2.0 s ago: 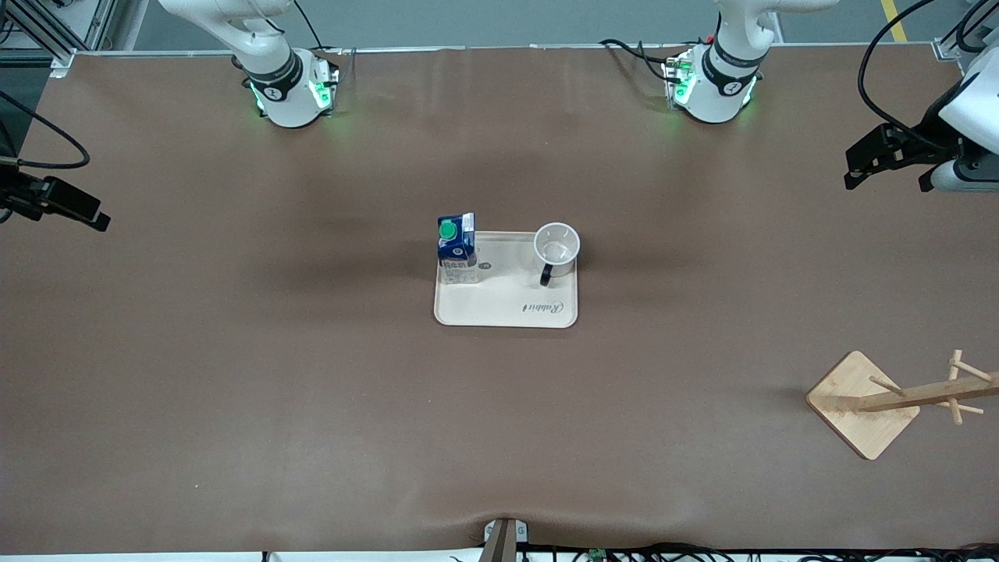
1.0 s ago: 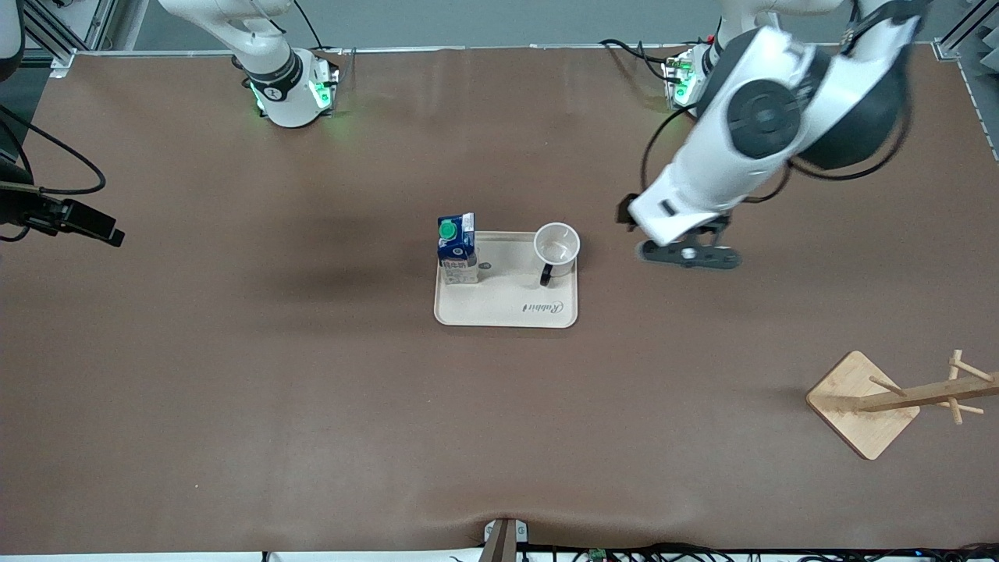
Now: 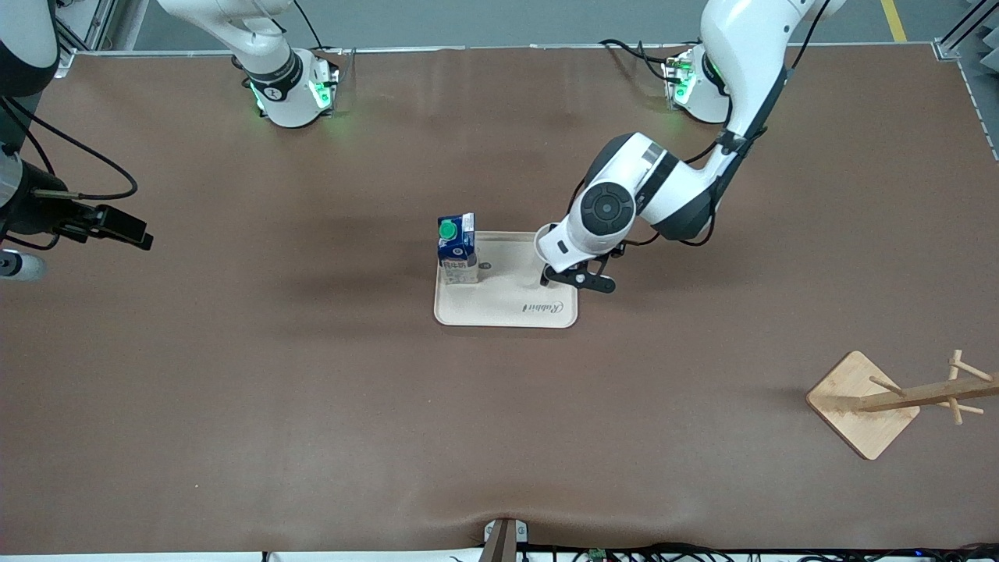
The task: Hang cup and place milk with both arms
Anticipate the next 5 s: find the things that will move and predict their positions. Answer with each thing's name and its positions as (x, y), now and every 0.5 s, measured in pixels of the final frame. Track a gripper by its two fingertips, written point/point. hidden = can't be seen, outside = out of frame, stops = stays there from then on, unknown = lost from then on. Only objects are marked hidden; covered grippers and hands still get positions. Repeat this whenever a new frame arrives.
white smiley mug with black handle: (556, 251) (556, 251) (550, 253) (588, 273) (717, 305) (823, 321) (892, 323) (911, 331) (930, 329) (939, 339) (934, 370)
blue and white milk carton: (457, 248) (457, 248) (457, 248) (457, 248) (457, 248) (457, 248) (457, 248) (457, 248) (462, 251) (429, 260) (322, 280)
robot's left gripper: (564, 241)/(598, 249) (561, 245)/(578, 250) (566, 251)/(569, 252) (607, 272)/(610, 273) (740, 298)/(743, 298) (854, 316)/(857, 316) (921, 316)/(925, 316) (937, 325)/(941, 325) (957, 323)/(961, 323) (959, 321)/(975, 320) (932, 313)/(986, 314)
robot's right gripper: (90, 237)/(148, 243) (140, 253)/(197, 256) (221, 250)/(274, 248) (297, 235)/(349, 234) (379, 223)/(428, 226) (426, 219)/(472, 221) (432, 224)/(478, 226) (435, 232)/(480, 237) (444, 235)/(473, 239) (420, 233)/(451, 238) (282, 276)/(312, 277)

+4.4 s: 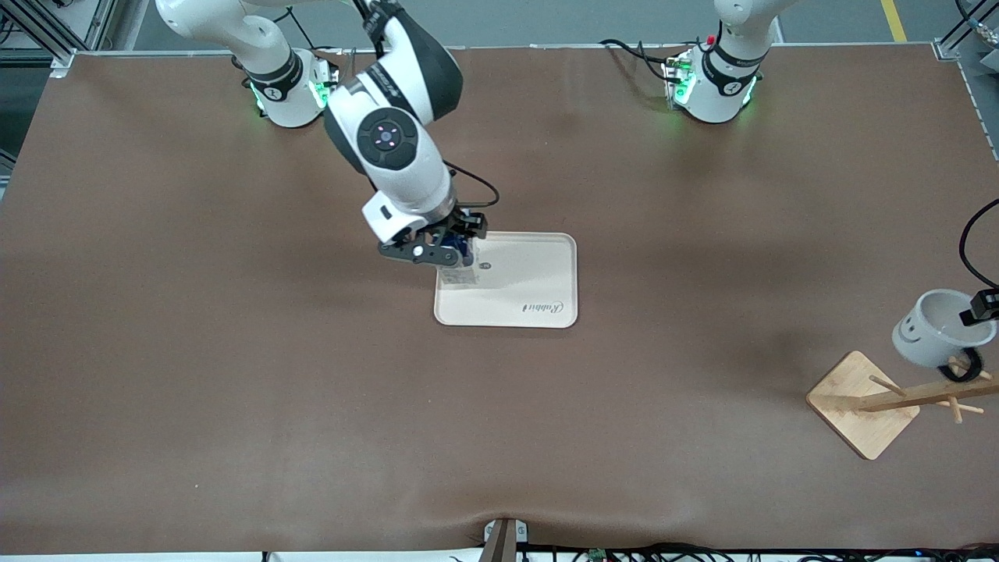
white smiley mug with black handle: (940, 331) (935, 367) (931, 380) (932, 373) (935, 362) (935, 363) (935, 363) (931, 378) (933, 374) stops
blue and white milk carton: (456, 254) (344, 278) (253, 287) (231, 282) (222, 273) stops
robot's left gripper: (966, 320)/(973, 320) (937, 320)/(982, 320) (927, 290)/(984, 291) (926, 267)/(983, 270) (927, 251)/(991, 252) (887, 215)/(955, 211) (886, 179)/(953, 174) (881, 177)/(948, 172) stops
robot's right gripper: (437, 233)/(468, 237) (316, 266)/(347, 268) (206, 284)/(233, 287) (174, 272)/(200, 276) (184, 264)/(208, 269) (176, 260)/(215, 268) (177, 259)/(217, 267) (161, 265)/(203, 272) (134, 287)/(183, 290) (85, 289)/(149, 288) (72, 217)/(137, 214)

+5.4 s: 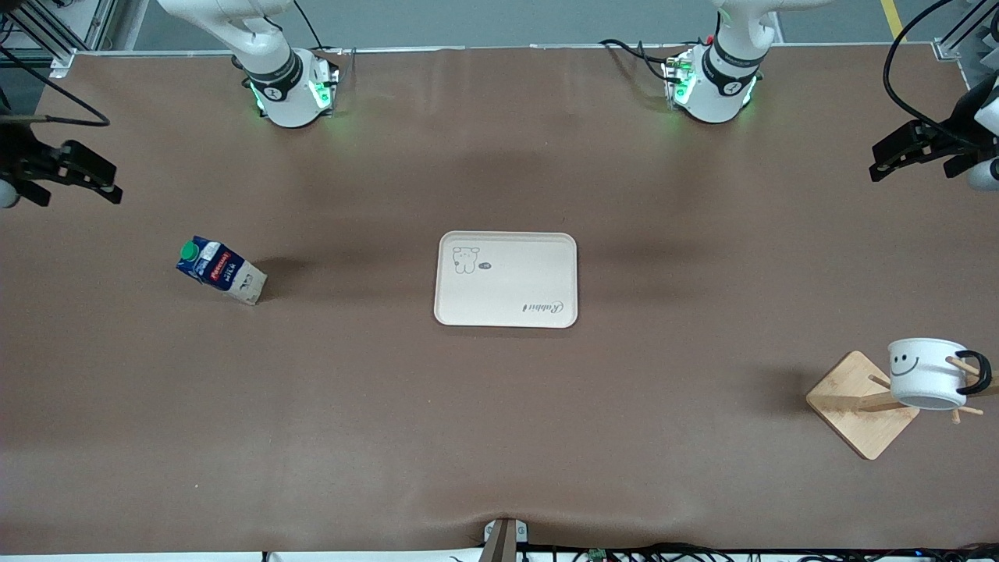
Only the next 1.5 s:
robot's right gripper: (52, 201)/(118, 198) (47, 214)/(113, 213) (42, 215)/(109, 213) (35, 214)/(101, 214)

